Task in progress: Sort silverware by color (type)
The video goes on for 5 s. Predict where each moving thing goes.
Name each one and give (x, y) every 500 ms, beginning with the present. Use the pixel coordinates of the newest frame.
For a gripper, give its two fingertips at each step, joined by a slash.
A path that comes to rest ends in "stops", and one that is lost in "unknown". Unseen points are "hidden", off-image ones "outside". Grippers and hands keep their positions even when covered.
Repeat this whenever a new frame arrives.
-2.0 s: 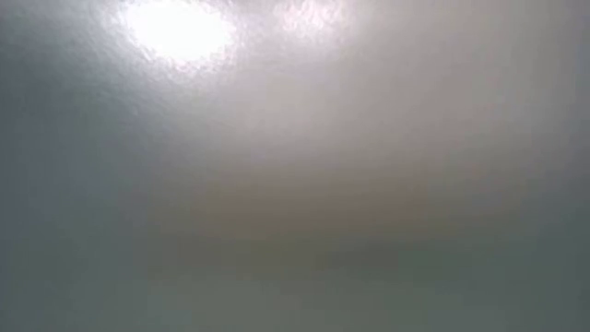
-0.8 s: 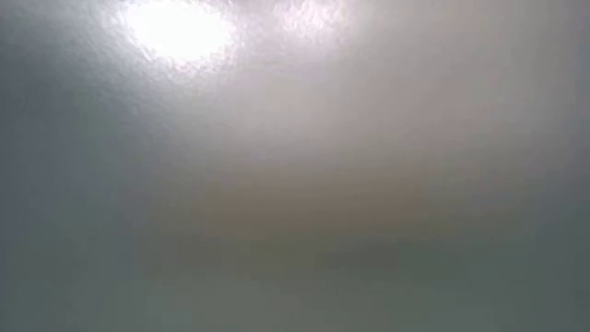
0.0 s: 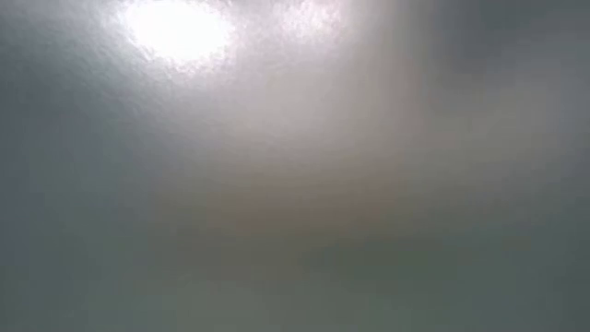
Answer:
robot's right gripper: (416, 123)/(416, 123) (481, 145)/(486, 146) (463, 193)/(488, 199) (461, 231)/(485, 237) (481, 237)/(482, 238) (397, 113)/(397, 114) (332, 62)/(332, 62) (308, 45)/(313, 54) (397, 68)/(406, 86) outside outside

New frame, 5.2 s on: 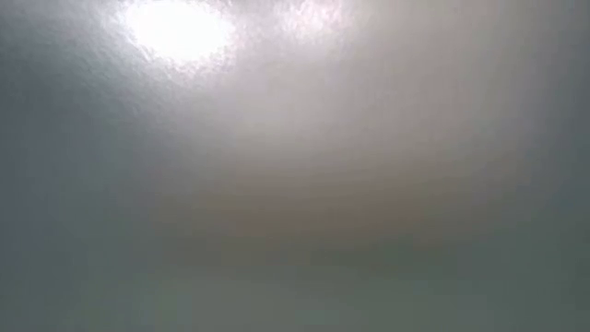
robot's right gripper: outside outside (389, 94)/(390, 95) (341, 90)/(342, 90) (337, 118)/(339, 118) (337, 103)/(345, 110) (388, 94)/(399, 103) (530, 59)/(553, 72) outside outside outside

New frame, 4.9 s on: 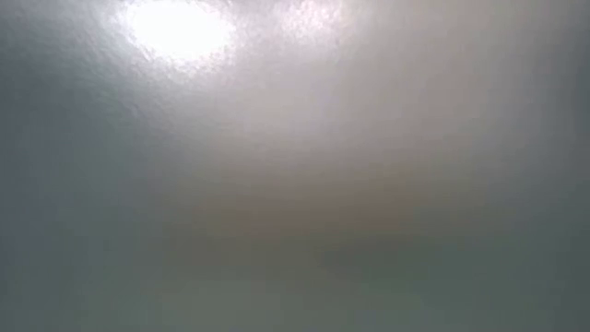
robot's right gripper: outside outside outside outside outside outside outside/(396, 16) (442, 29)/(436, 47) (466, 75)/(459, 90) (484, 112)/(474, 125) (483, 113)/(472, 121)

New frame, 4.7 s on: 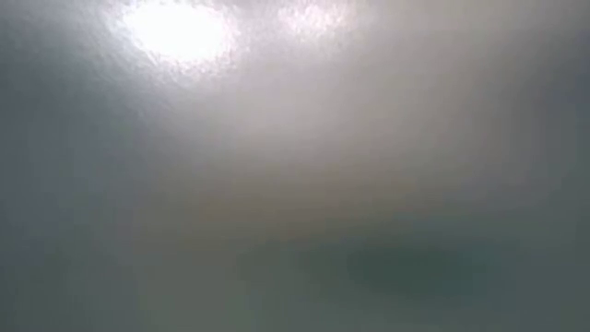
robot's left gripper: (161, 82)/(156, 69) (161, 82)/(156, 69) (161, 82)/(156, 69) (164, 83)/(160, 71) (164, 84)/(161, 71) (162, 46)/(157, 31) (162, 108)/(165, 99) (143, 158)/(148, 157) (194, 167)/(201, 165) (185, 173)/(190, 173) (165, 188)/(161, 189)

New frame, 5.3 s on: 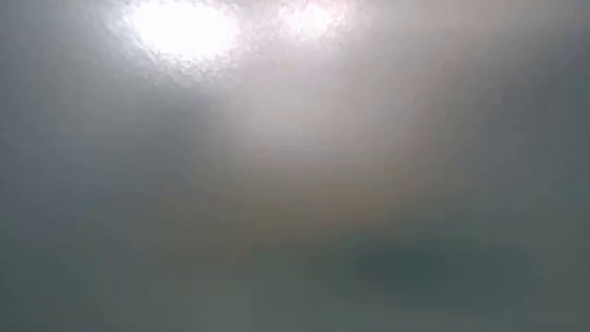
robot's left gripper: (165, 187)/(160, 189) (175, 203)/(169, 205) (191, 185)/(191, 185) (254, 118)/(254, 118) (211, 173)/(211, 173) (204, 190)/(204, 192) (192, 206)/(192, 208) (193, 201)/(194, 201) (210, 175)/(211, 175) (167, 198)/(167, 199) (163, 187)/(163, 187)

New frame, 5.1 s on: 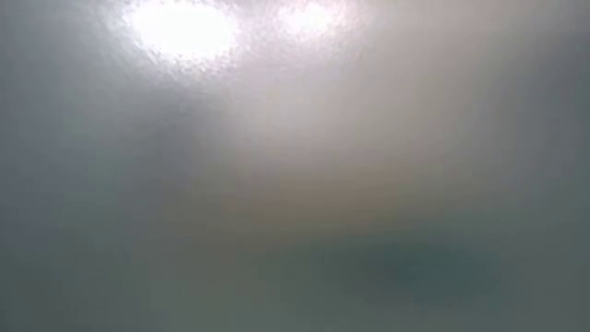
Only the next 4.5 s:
robot's left gripper: (164, 180)/(164, 181) (143, 163)/(142, 165) (139, 155)/(137, 156) (177, 134)/(177, 135) (177, 163)/(177, 164) (179, 190)/(180, 191) (178, 190)/(181, 192) (196, 189)/(198, 189) (190, 197)/(192, 197) (190, 206)/(191, 206)

